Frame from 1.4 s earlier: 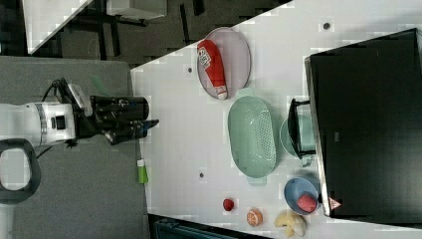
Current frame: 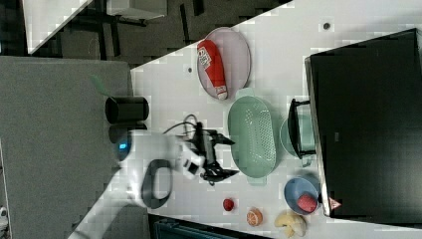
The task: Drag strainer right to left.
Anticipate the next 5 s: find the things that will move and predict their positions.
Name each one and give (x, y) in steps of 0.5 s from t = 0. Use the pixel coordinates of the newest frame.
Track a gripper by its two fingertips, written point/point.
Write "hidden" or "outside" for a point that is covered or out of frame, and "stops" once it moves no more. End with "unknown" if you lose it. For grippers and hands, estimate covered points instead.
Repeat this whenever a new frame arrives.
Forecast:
green oval strainer: (252, 137) (249, 137) (246, 138) (236, 143) (226, 147) (214, 148) (202, 148) (190, 148) (180, 149) (174, 151) (173, 151)
black robot gripper: (239, 172)/(235, 143) (244, 165)/(240, 138) (248, 159)/(244, 134) (237, 160)/(234, 135) (227, 161)/(223, 137) (215, 160)/(213, 138) (202, 159)/(201, 137) (190, 158)/(190, 137) (181, 159)/(181, 139) (172, 161)/(171, 141) (166, 164)/(161, 142)

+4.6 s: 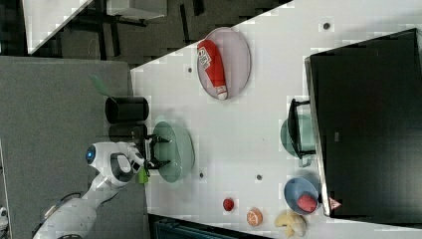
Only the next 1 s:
black robot gripper: (171, 161)/(169, 141) (162, 162)/(156, 139) (132, 145)/(119, 113)

